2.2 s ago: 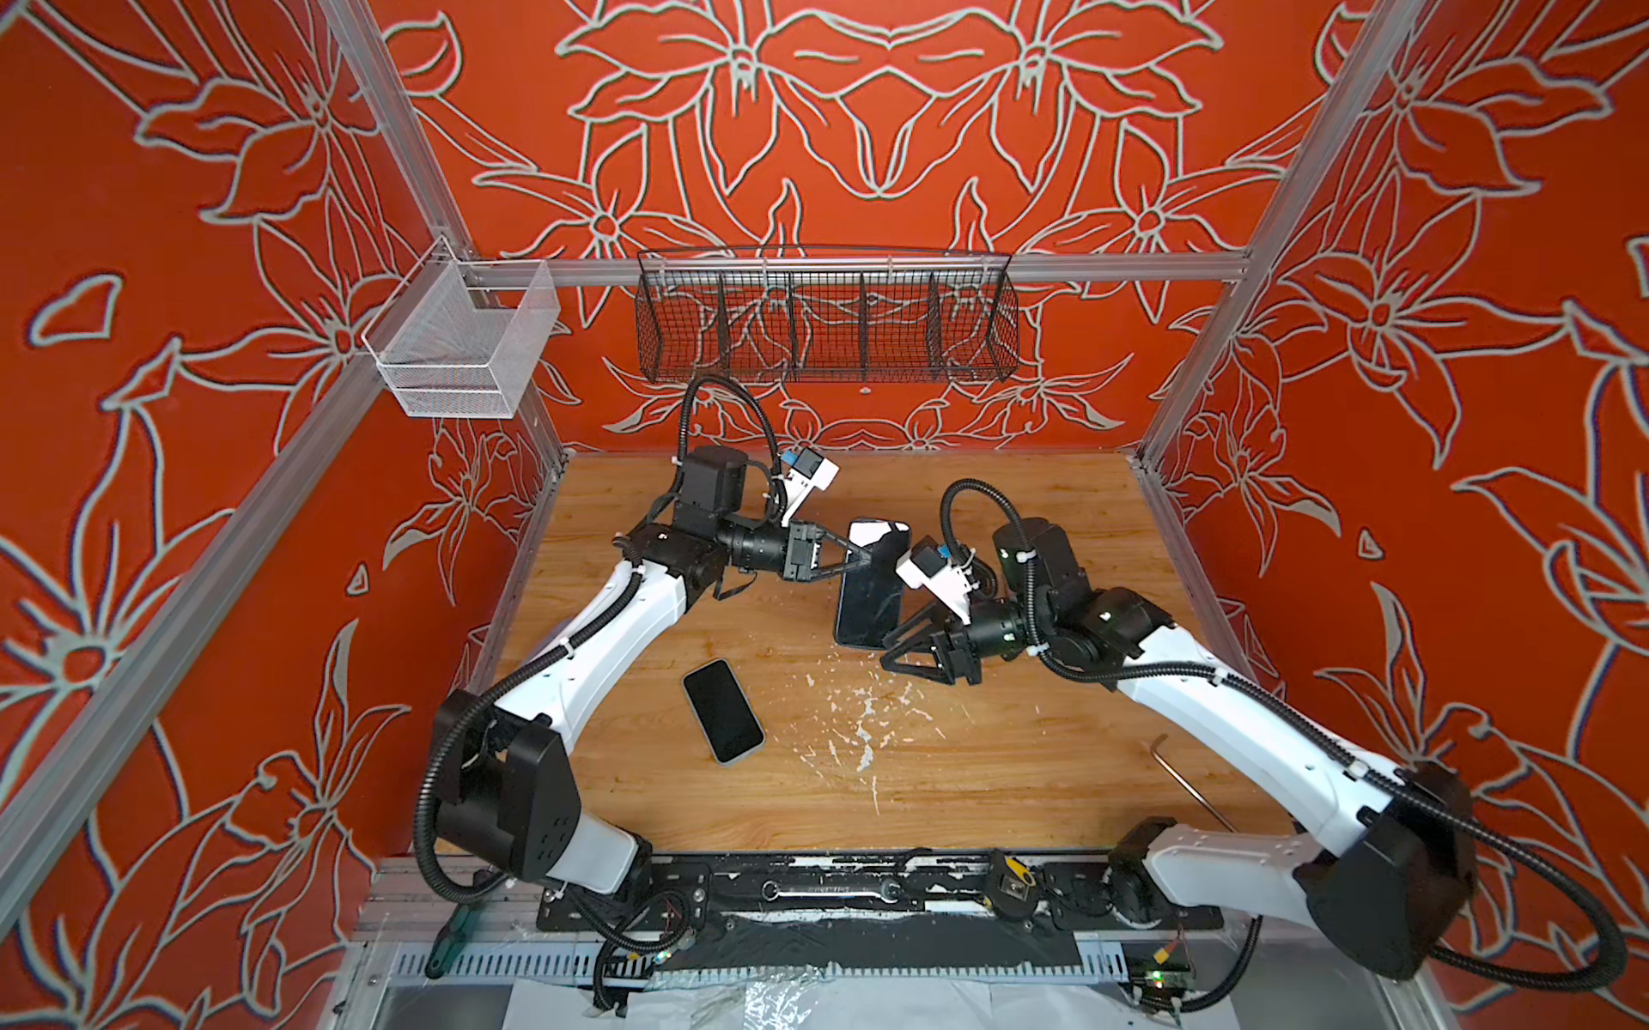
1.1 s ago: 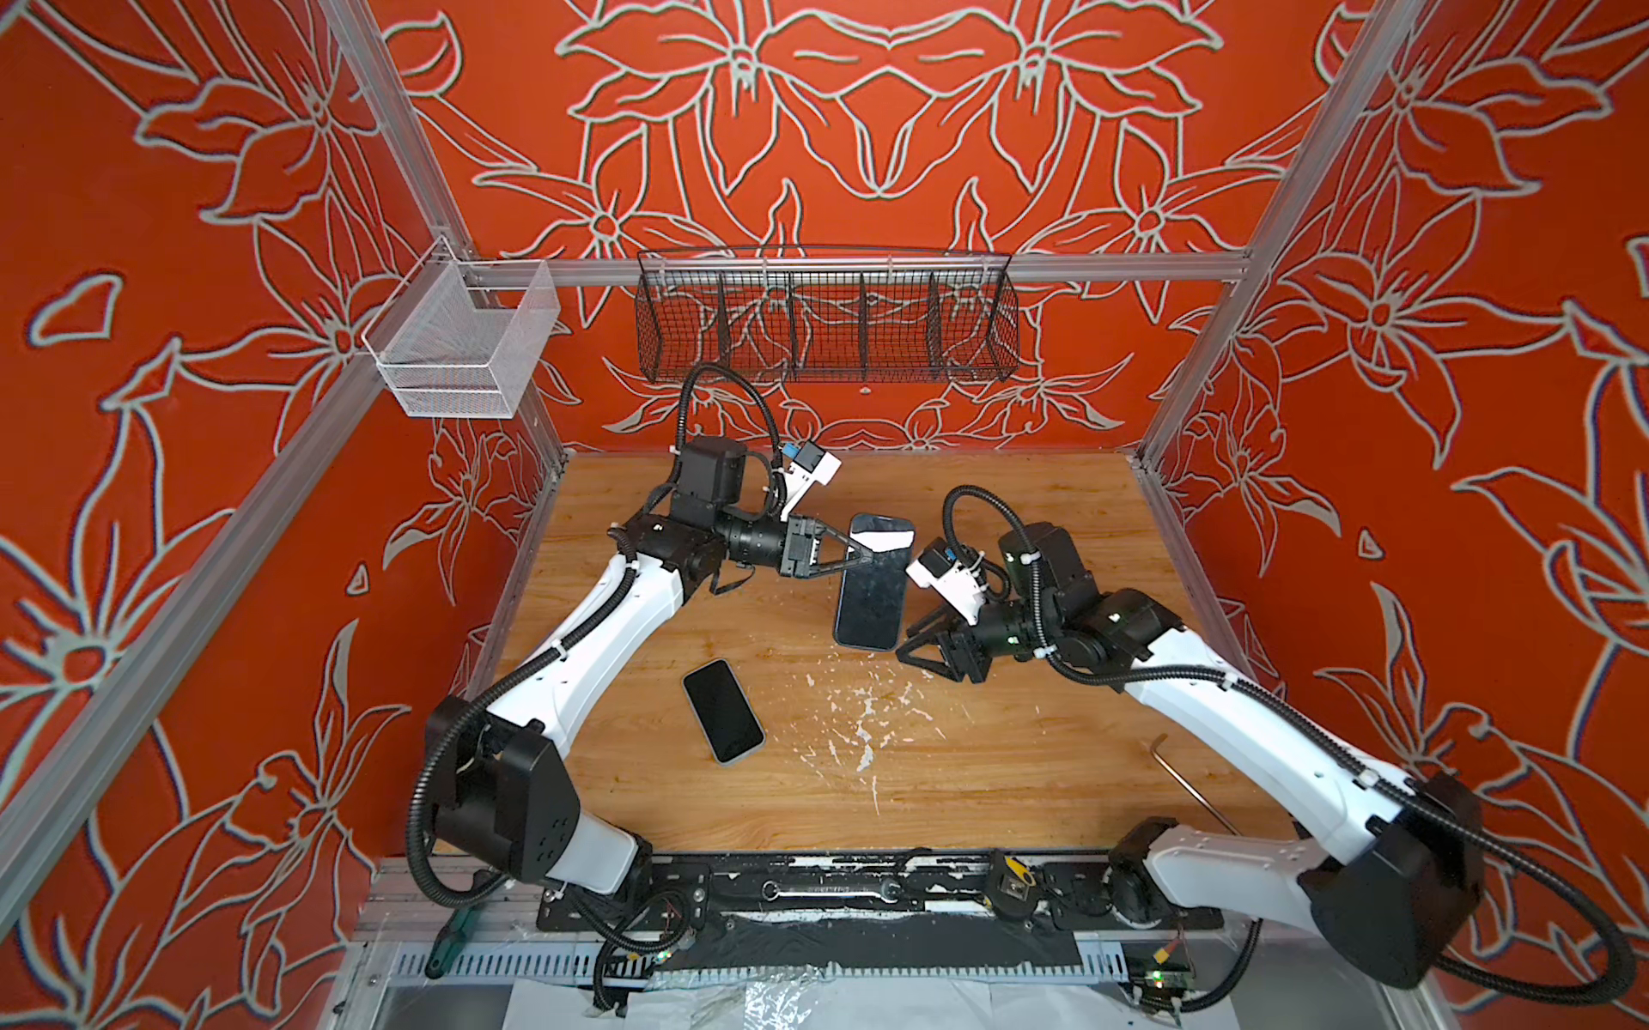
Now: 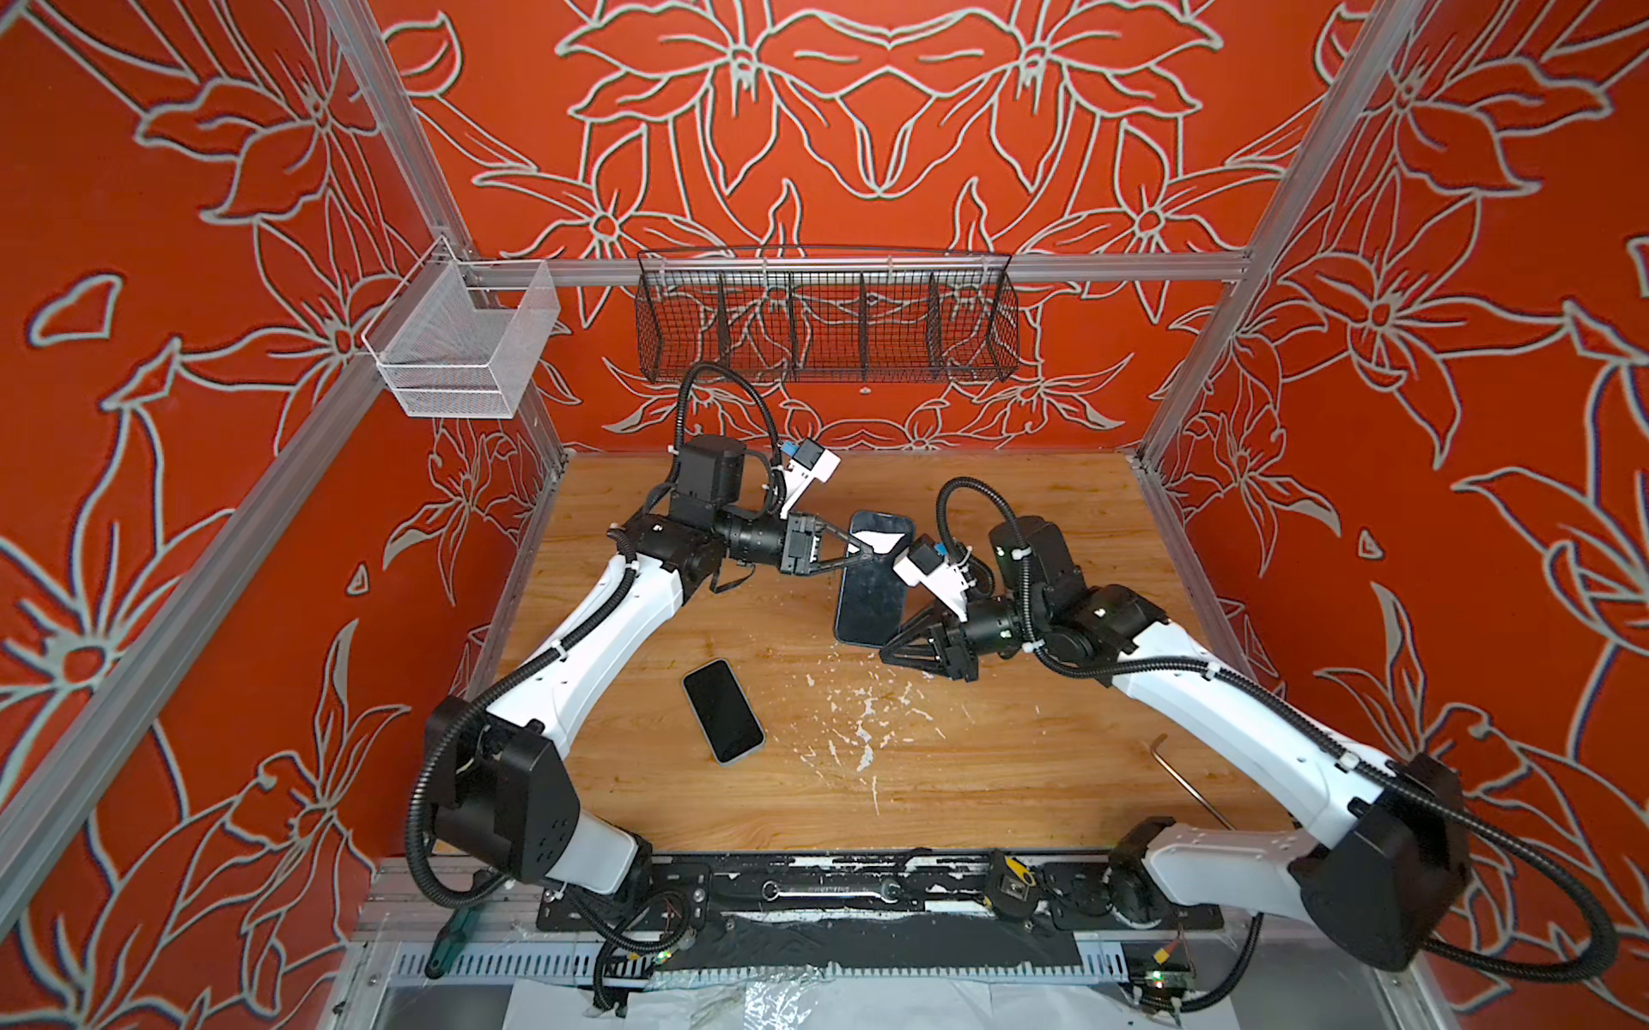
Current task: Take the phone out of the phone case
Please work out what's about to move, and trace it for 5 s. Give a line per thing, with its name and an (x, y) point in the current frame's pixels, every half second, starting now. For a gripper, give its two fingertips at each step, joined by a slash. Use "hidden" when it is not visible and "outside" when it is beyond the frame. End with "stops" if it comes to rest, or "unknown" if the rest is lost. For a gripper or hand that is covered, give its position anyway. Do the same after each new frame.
black smartphone: (873, 577) (879, 574) (884, 569) (891, 571) (894, 564) (889, 545) (862, 536) (850, 536) (858, 537) stops
black phone case: (873, 577) (879, 574) (884, 569) (891, 571) (894, 564) (889, 545) (862, 536) (850, 536) (858, 537) stops
robot's left gripper: (870, 554)/(871, 555) (875, 549)/(876, 549) (882, 548)/(883, 548) (892, 549)/(893, 548) (895, 542)/(895, 541) (892, 531)/(892, 530) (830, 515)/(832, 513) (834, 528)/(835, 525) (839, 525)/(839, 522) stops
robot's right gripper: (881, 657)/(882, 649) (884, 656)/(886, 650) (889, 657)/(890, 651) (897, 655)/(898, 649) (902, 647)/(903, 643) (914, 636)/(921, 620) (926, 645)/(948, 625) (917, 603)/(937, 609) (896, 596)/(916, 604) (889, 585)/(908, 592) (892, 581)/(910, 587)

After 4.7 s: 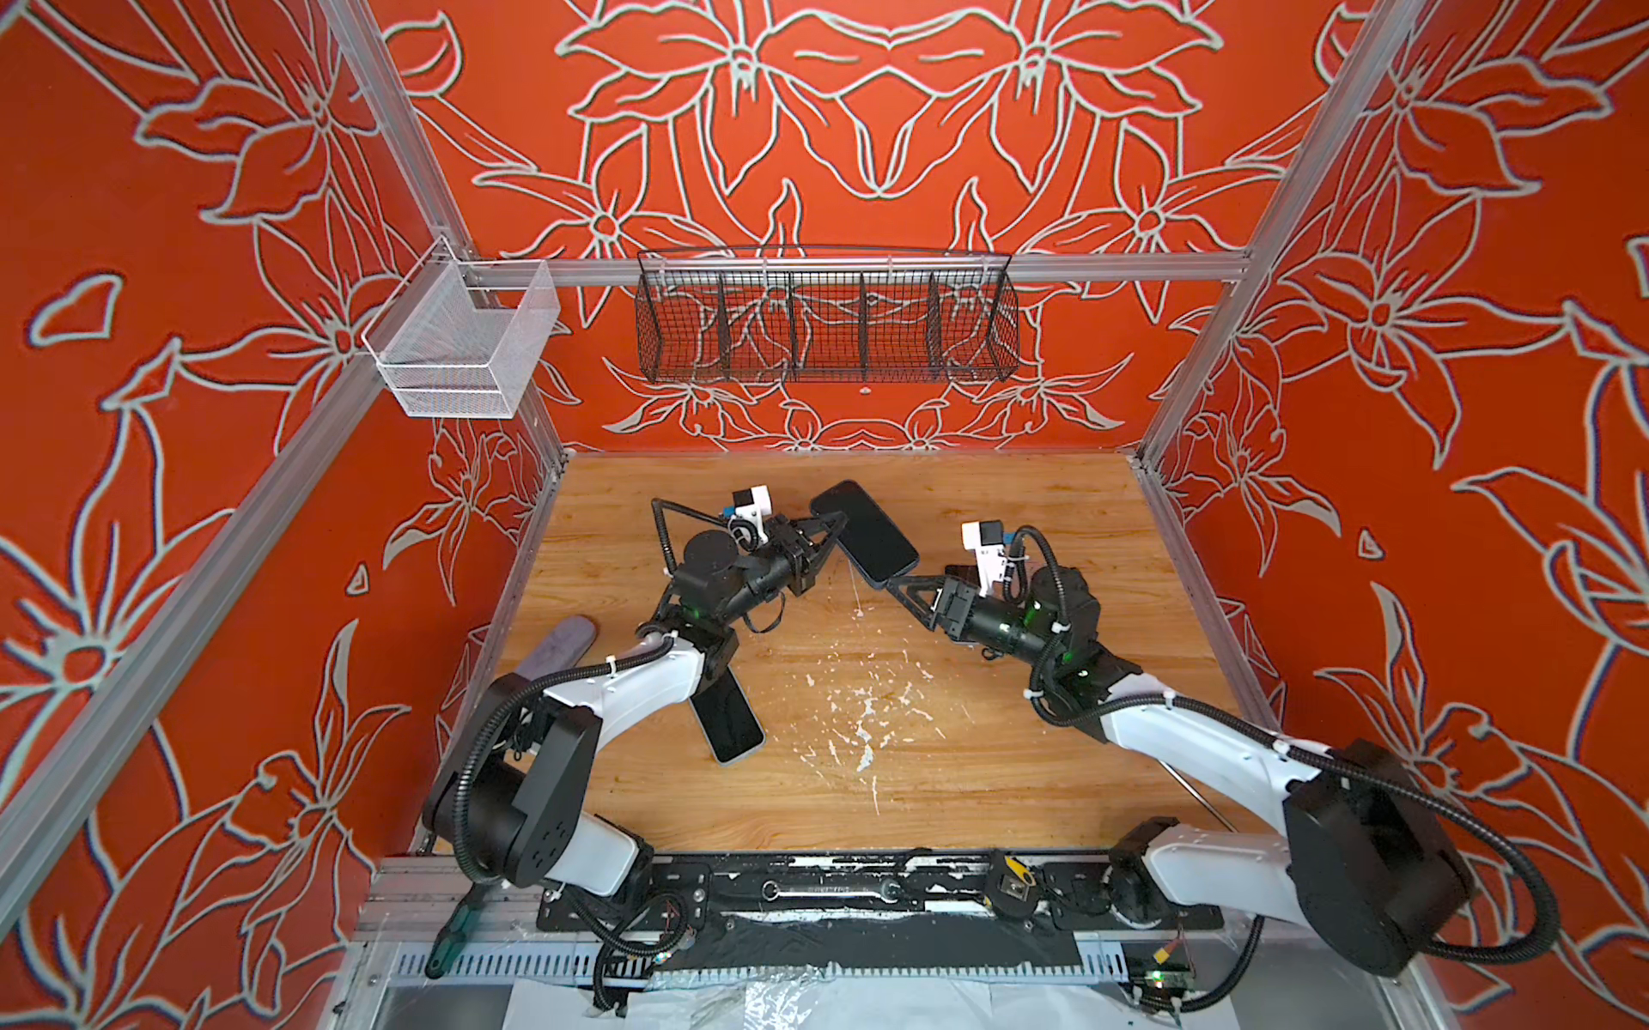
black smartphone: (863, 533) (865, 529) (870, 528) (879, 530) (885, 530) (889, 536) (889, 536) (889, 536) (893, 533) (906, 525) (910, 522)
black phone case: (863, 533) (865, 529) (870, 528) (879, 530) (885, 530) (889, 536) (889, 536) (889, 536) (893, 533) (906, 525) (910, 522)
robot's left gripper: (846, 523)/(846, 520) (848, 517)/(848, 514) (854, 518)/(854, 515) (863, 520)/(863, 517) (868, 520)/(868, 517) (871, 523)/(871, 520) (871, 525)/(871, 522) (871, 526)/(871, 522) (873, 540)/(876, 529) (873, 547)/(878, 524) (849, 565)/(861, 528)
robot's right gripper: (889, 584)/(907, 590) (893, 579)/(912, 586) (896, 577)/(913, 584) (900, 567)/(909, 574) (903, 561)/(906, 564) (906, 561)/(908, 563) (907, 561)/(907, 563) (907, 561)/(907, 562) (914, 550)/(915, 551) (924, 546)/(925, 547) (931, 541)/(931, 542)

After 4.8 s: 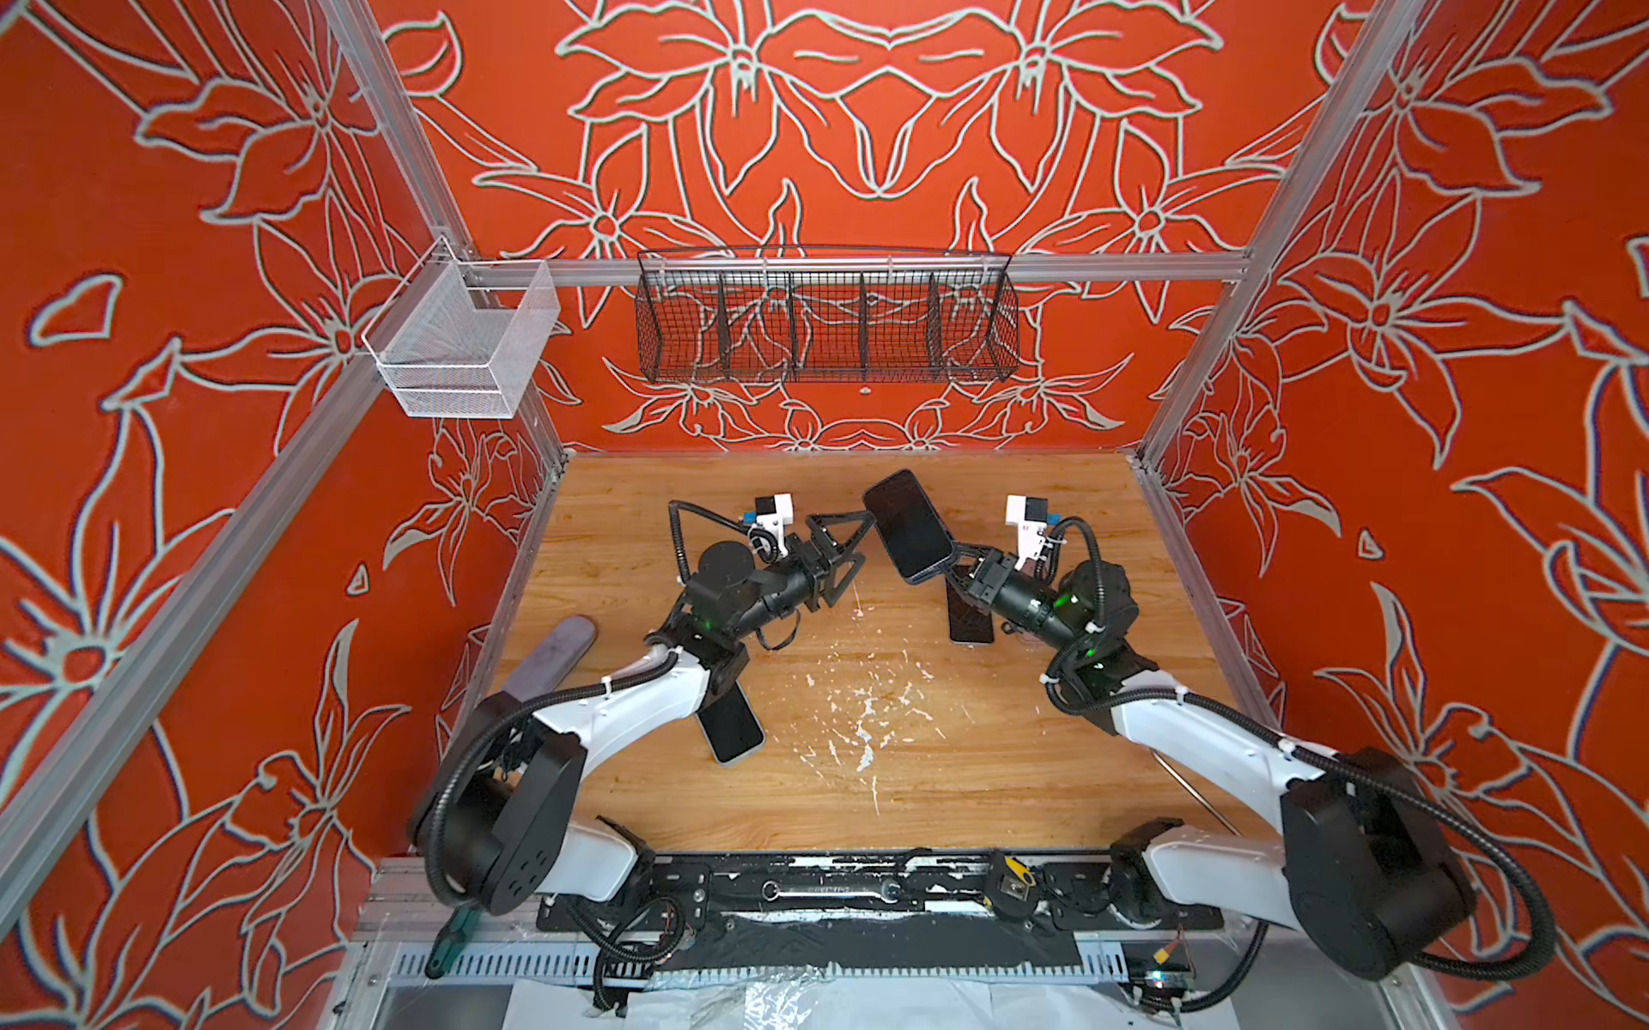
robot's left gripper: (865, 557)/(873, 520) (825, 586)/(839, 543) (850, 601)/(860, 549) (901, 566)/(906, 512) (916, 566)/(924, 513) (923, 565)/(932, 510) (919, 549)/(927, 517) (921, 540)/(923, 533) (928, 534)/(929, 531) (929, 537)/(929, 533) (911, 540)/(911, 536)

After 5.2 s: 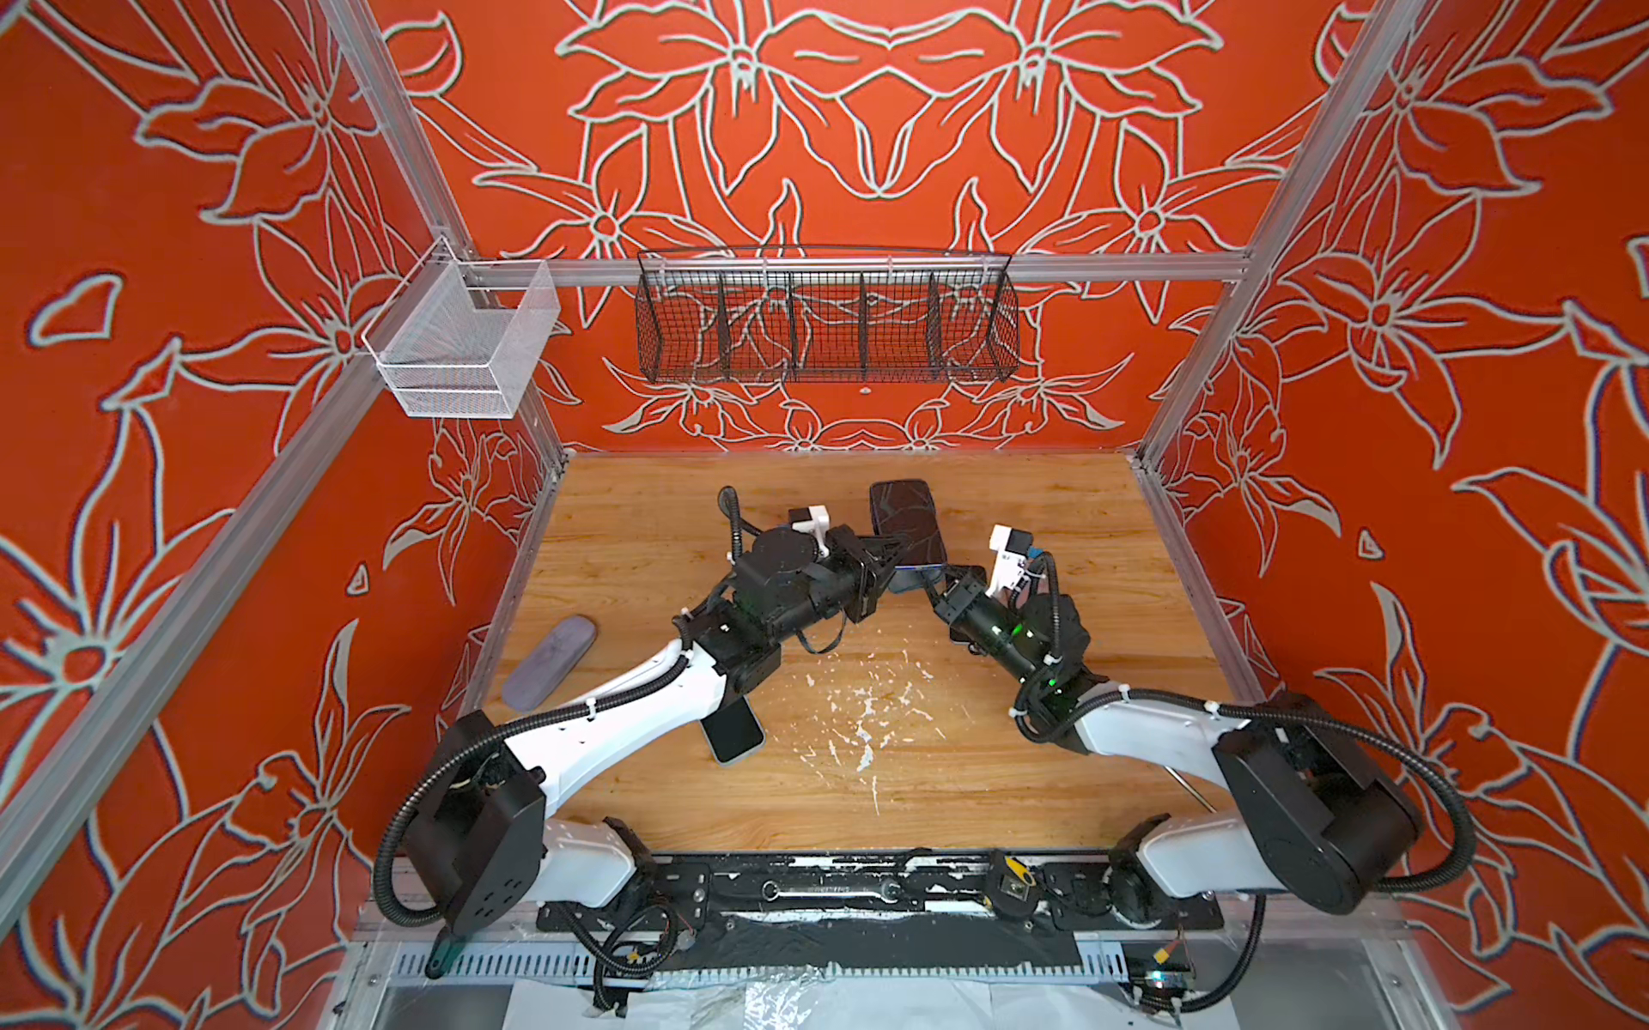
black smartphone: (907, 533) (904, 536) (903, 530) (890, 448) (865, 482) (852, 514) (858, 522) (865, 526) (874, 530) stops
black phone case: (907, 538) (904, 541) (906, 543) (931, 579) (950, 581) (980, 608) (994, 657) (1008, 677) (1018, 696) stops
robot's left gripper: (907, 543)/(908, 539) (904, 546)/(905, 542) (904, 545)/(905, 541) (892, 472)/(892, 468) (857, 506)/(858, 503) (848, 536)/(849, 533) (855, 544)/(856, 541) (863, 551)/(865, 548) (870, 551)/(871, 548) stops
robot's right gripper: (918, 560)/(918, 560) (917, 561)/(918, 561) (918, 562)/(919, 563) (941, 601)/(942, 602) (966, 592)/(968, 594) (997, 632)/(1000, 634) (1008, 678)/(1011, 679) (1028, 698)/(1031, 700) (1035, 714)/(1038, 716) (1037, 723)/(1046, 730) (1035, 724)/(1058, 741)

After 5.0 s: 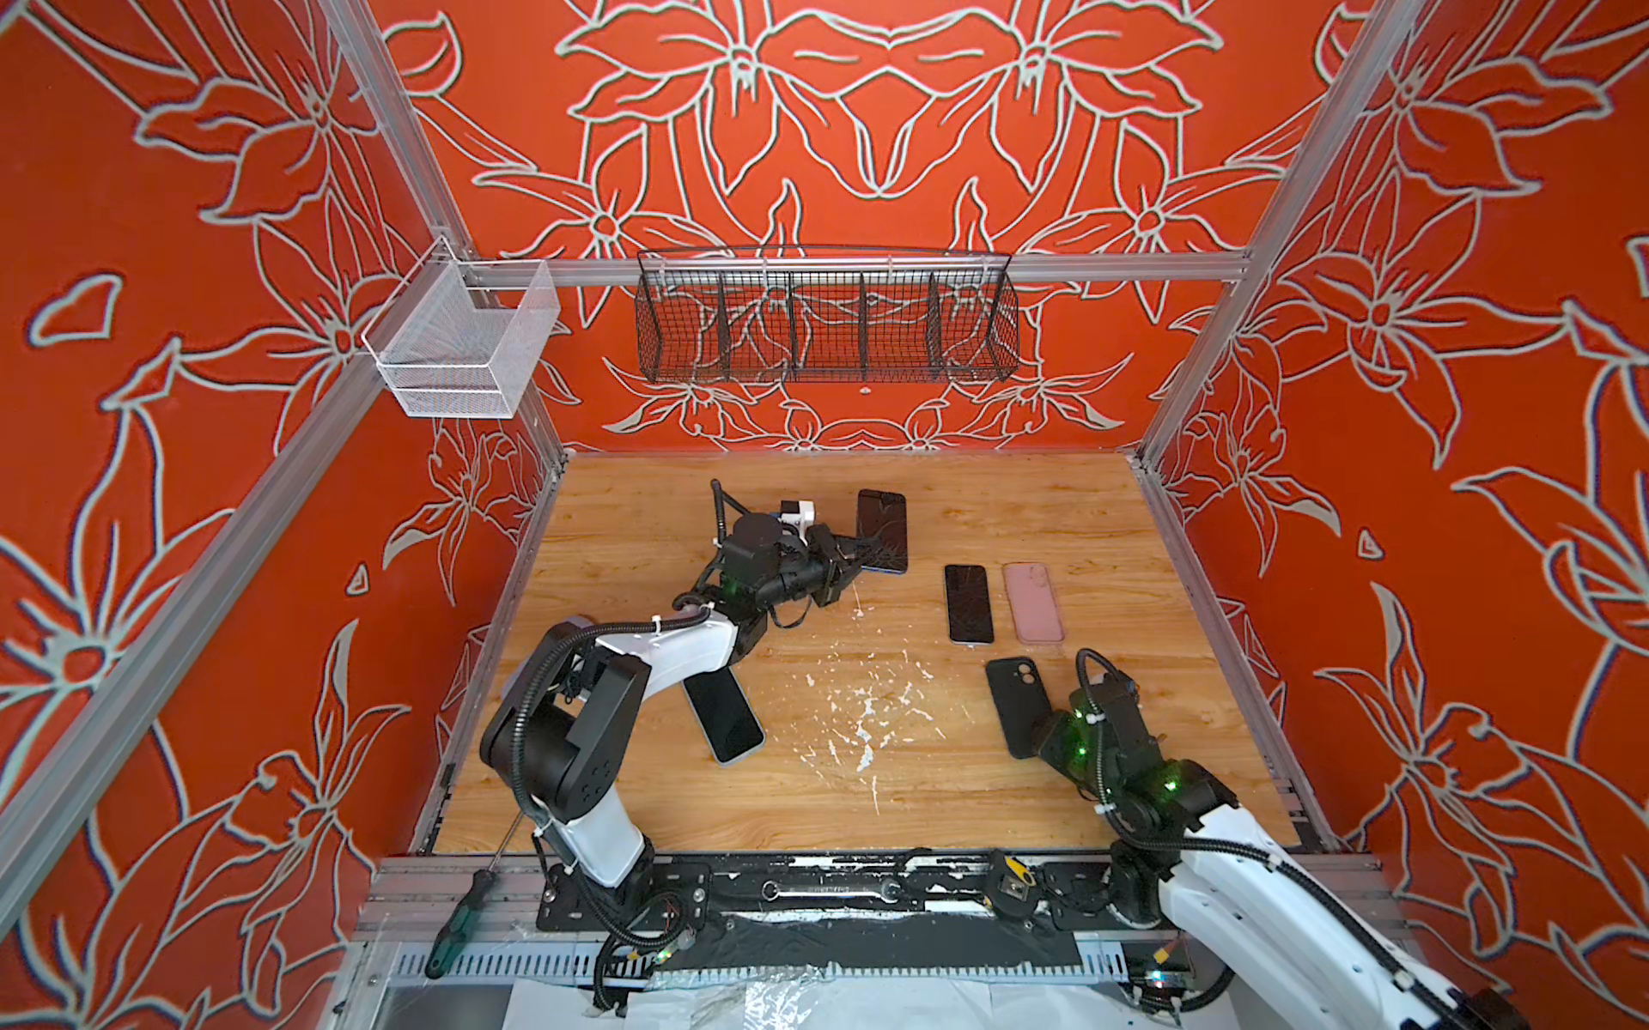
black smartphone: (881, 530) (881, 536) (871, 569) (886, 590) (897, 584) (899, 593) stops
robot's left gripper: (878, 549)/(879, 546) (876, 555)/(877, 552) (870, 588)/(871, 585) (883, 606)/(884, 604) (895, 600)/(897, 599) (897, 608)/(900, 606) (890, 613)/(900, 605) (881, 611)/(899, 599) (873, 612)/(894, 598) (854, 587)/(883, 567) (826, 577)/(866, 545)
robot's right gripper: (1036, 726)/(1057, 741) (1034, 707)/(1070, 730) (1036, 697)/(1074, 718) (1040, 696)/(1077, 718) (1038, 716)/(1076, 738) (1045, 722)/(1083, 744) (1046, 724)/(1083, 747) (1047, 721)/(1086, 744) (1041, 718)/(1079, 738) (1030, 705)/(1068, 723) (1001, 683)/(1043, 694)

